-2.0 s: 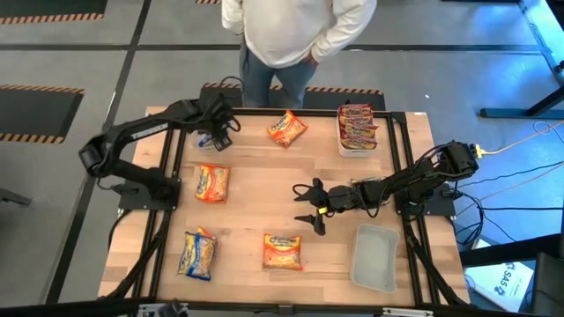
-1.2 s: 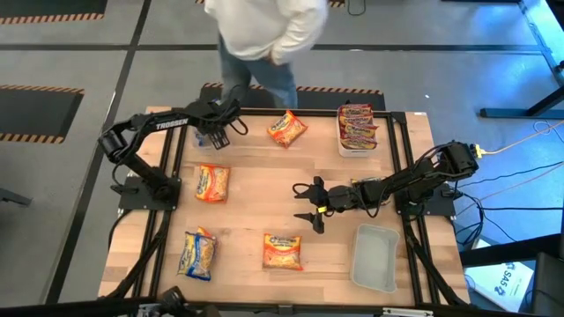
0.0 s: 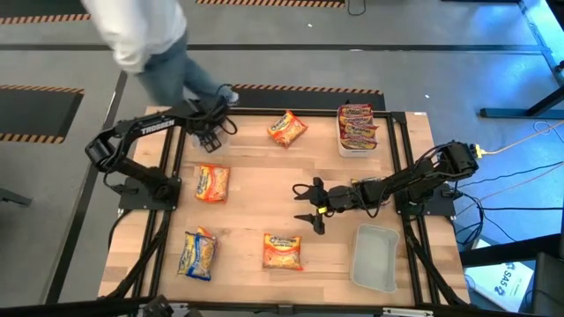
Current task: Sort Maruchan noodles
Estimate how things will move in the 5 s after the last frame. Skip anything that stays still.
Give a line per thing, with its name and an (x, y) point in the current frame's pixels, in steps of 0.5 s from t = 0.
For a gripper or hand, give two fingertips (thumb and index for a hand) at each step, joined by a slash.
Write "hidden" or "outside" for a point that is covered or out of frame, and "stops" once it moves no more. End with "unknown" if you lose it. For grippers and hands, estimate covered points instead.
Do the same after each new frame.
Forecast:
blue noodle packet: (366, 192) (366, 192) (366, 192) (366, 192) (366, 192) (366, 192) (366, 192) (362, 194) (338, 197) (318, 201) (315, 203)
hand on the left: outside outside outside outside outside outside outside outside (72, 111)/(70, 114) (78, 90)/(76, 94) (85, 70)/(82, 74)
hand on the right: outside outside outside outside outside outside outside (24, 25)/(29, 33) (57, 13)/(62, 19) outside outside
robot's left gripper: (201, 127)/(207, 136) (198, 113)/(203, 122) (200, 117)/(205, 126) (219, 126)/(225, 135) (243, 176)/(245, 186) (230, 220)/(232, 231) (233, 233)/(236, 245) (259, 220)/(261, 232) (273, 197)/(275, 208) (289, 199)/(292, 209) (294, 200)/(298, 210)
robot's right gripper: (294, 216)/(295, 200) (294, 216)/(295, 200) (294, 217)/(295, 201) (294, 217)/(295, 201) (293, 219)/(293, 202) (292, 227)/(291, 210) (321, 213)/(327, 197) (366, 200)/(378, 190) (340, 208)/(349, 197) (315, 214)/(321, 202) (329, 200)/(337, 193)

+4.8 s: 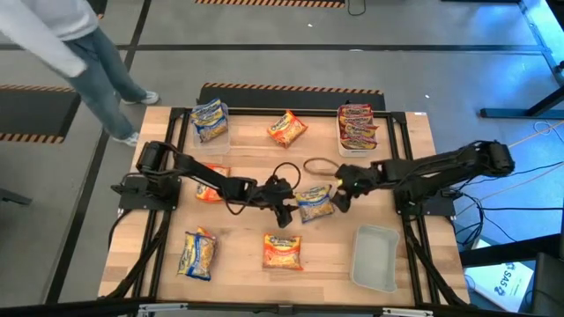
blue noodle packet: (315, 203) (314, 203) (312, 203) (312, 201) (310, 197) (306, 195) (300, 194) (299, 194) (297, 192) (297, 191) (292, 189)
robot's left gripper: (296, 198)/(299, 207) (296, 203)/(300, 212) (296, 201)/(299, 210) (296, 198)/(299, 207) (291, 198)/(294, 208) (288, 190)/(290, 202) (290, 180)/(292, 193) (294, 180)/(296, 196) (297, 184)/(297, 200) (298, 187)/(298, 196) (296, 185)/(295, 193)
robot's right gripper: (330, 202)/(337, 191) (326, 203)/(334, 196) (312, 206)/(318, 200) (310, 205)/(312, 202) (310, 203)/(311, 200) (306, 201)/(306, 197) (300, 199)/(301, 193) (300, 199)/(301, 193) (297, 199)/(297, 193) (297, 197)/(297, 191) (299, 200)/(299, 187)

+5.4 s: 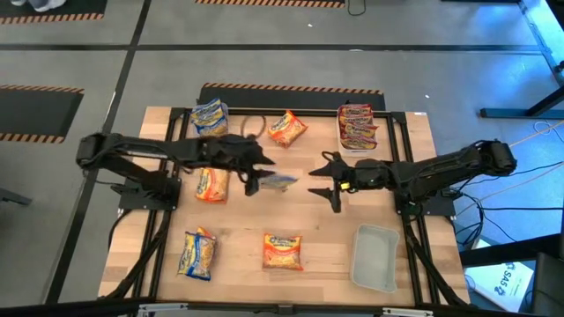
blue noodle packet: (277, 181) (252, 184) (252, 185) (252, 185) (251, 184) (251, 184) hidden hidden (210, 135) stops
robot's left gripper: (275, 165)/(276, 173) (256, 157)/(257, 165) (259, 167)/(259, 181) (257, 173)/(255, 188) (253, 179)/(251, 193) (252, 180)/(251, 188) (249, 179)/(248, 184) (237, 149)/(237, 154) (211, 123)/(212, 129) (209, 128)/(210, 133) (208, 133)/(209, 139)

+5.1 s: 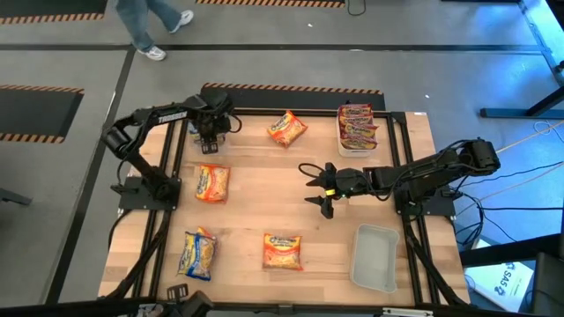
blue noodle packet: (197, 255) (197, 255) (197, 255) (197, 255) (197, 255) (197, 255) (197, 255) (197, 255) (203, 254) (212, 253) (212, 253)
orange noodle packet: (202, 247) (202, 247) (202, 247) (202, 247) (202, 247) (202, 247) (202, 247) (202, 247) (208, 247) (219, 247) (220, 247)
hand on the left: outside outside outside outside outside (222, 3)/(219, 6) (222, 30)/(219, 34) (218, 54)/(214, 58) (218, 58)/(214, 61) (227, 60)/(222, 63) (227, 63)/(222, 66)
hand on the right: outside outside outside outside outside outside outside (299, 43)/(301, 47) (281, 62)/(282, 67) (271, 70)/(270, 75) (282, 13)/(279, 18)
robot's left gripper: (209, 135)/(210, 140) (210, 130)/(211, 137) (208, 121)/(210, 131) (210, 117)/(212, 128) (236, 130)/(240, 138) (233, 184)/(235, 195) (207, 225)/(211, 236) (181, 243)/(187, 252) (192, 249)/(197, 257) (214, 237)/(218, 246) (203, 251)/(206, 261)
robot's right gripper: (304, 199)/(306, 186) (305, 201)/(306, 188) (305, 201)/(306, 188) (305, 201)/(306, 188) (302, 200)/(304, 187) (291, 217)/(291, 203) (263, 234)/(261, 219) (237, 246)/(235, 232) (239, 250)/(237, 236) (245, 250)/(243, 235) (238, 253)/(237, 237)

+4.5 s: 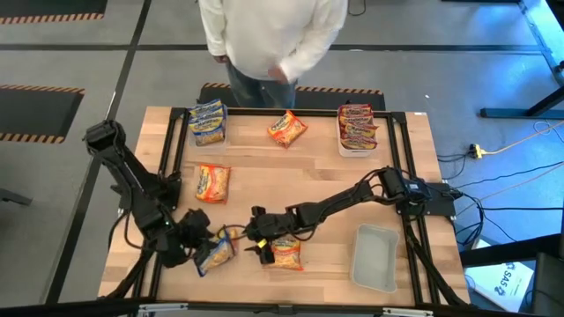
blue noodle packet: (212, 253) (212, 253) (212, 253) (215, 256) (218, 258) (220, 258) (222, 256) (223, 253) (225, 250) (230, 241) (237, 230)
hand on the left: (227, 60)/(222, 63) (227, 63)/(222, 66) (228, 60)/(224, 63) (233, 65)/(229, 69) (237, 70)/(233, 73) (236, 70)/(231, 74) (232, 69)/(228, 74) (228, 69)/(224, 73) (221, 71)/(217, 75) (215, 71)/(210, 75) (229, 63)/(224, 67)
hand on the right: (271, 70)/(270, 75) (282, 13)/(279, 18) (280, 23)/(276, 26) (304, 27)/(301, 31) (318, 48)/(317, 53) (319, 74)/(320, 79) (310, 75)/(311, 79) (295, 58)/(293, 63) (293, 46)/(293, 51) (300, 53)/(303, 58) (311, 61)/(314, 66)
robot's left gripper: (214, 237)/(218, 246) (203, 251)/(206, 261) (204, 233)/(210, 246) (209, 234)/(213, 248) (216, 243)/(218, 249) (218, 247)/(218, 247) (219, 246)/(219, 246) (217, 242)/(217, 242) (219, 239)/(219, 239) (223, 235)/(223, 235) (235, 221)/(235, 221)
robot's right gripper: (245, 250)/(243, 235) (238, 253)/(237, 237) (239, 253)/(237, 238) (239, 253)/(237, 238) (239, 253)/(238, 238) (239, 253)/(238, 238) (239, 253)/(238, 238) (239, 253)/(237, 238) (241, 254)/(239, 239) (255, 239)/(254, 224) (255, 223)/(254, 211)

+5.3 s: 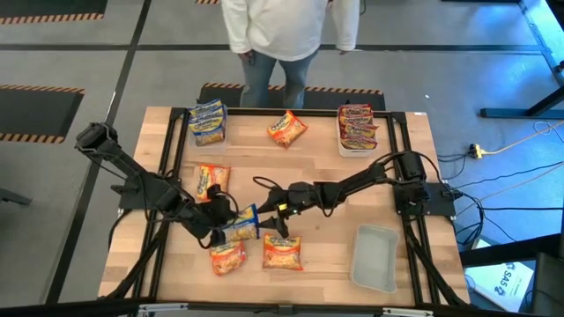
blue noodle packet: (239, 225) (243, 219) (243, 217) (244, 216) (242, 214) (241, 213) (241, 212) (235, 194) (218, 146) (212, 134) (210, 136)
black mat with striped edge: (292, 109) (292, 109) (292, 109) (292, 109) (292, 109) (292, 109) (292, 109) (293, 109) (310, 109) stops
hand on the left: (249, 56)/(246, 61) (244, 34)/(240, 38) (224, 9)/(220, 12) (238, 31)/(236, 34) (196, 30)/(193, 33) (163, 53)/(157, 56) (141, 59)/(136, 63) (169, 43)/(165, 46) (172, 42)/(168, 45) (172, 66)/(168, 70) (206, 55)/(201, 58)
hand on the right: (339, 51)/(342, 55) (317, 65)/(319, 71) (287, 46)/(291, 50) (236, 30)/(240, 35) (249, 53)/(252, 58) (251, 46)/(254, 50) (239, 19)/(238, 25) outside outside outside outside
robot's left gripper: (239, 216)/(239, 216) (241, 214)/(241, 214) (242, 212)/(242, 212) (241, 201)/(243, 211) (239, 205)/(240, 220) (240, 209)/(241, 221) (240, 213)/(240, 219) (233, 200)/(233, 206) (215, 143)/(216, 149) (208, 127)/(209, 132) (208, 133)/(208, 138)
robot's right gripper: (255, 225)/(255, 213) (252, 225)/(252, 214) (253, 220)/(253, 215) (253, 220)/(253, 214) (249, 220)/(248, 214) (248, 220)/(247, 214) (248, 221)/(246, 211) (270, 217)/(267, 202) (281, 211)/(279, 198) stops

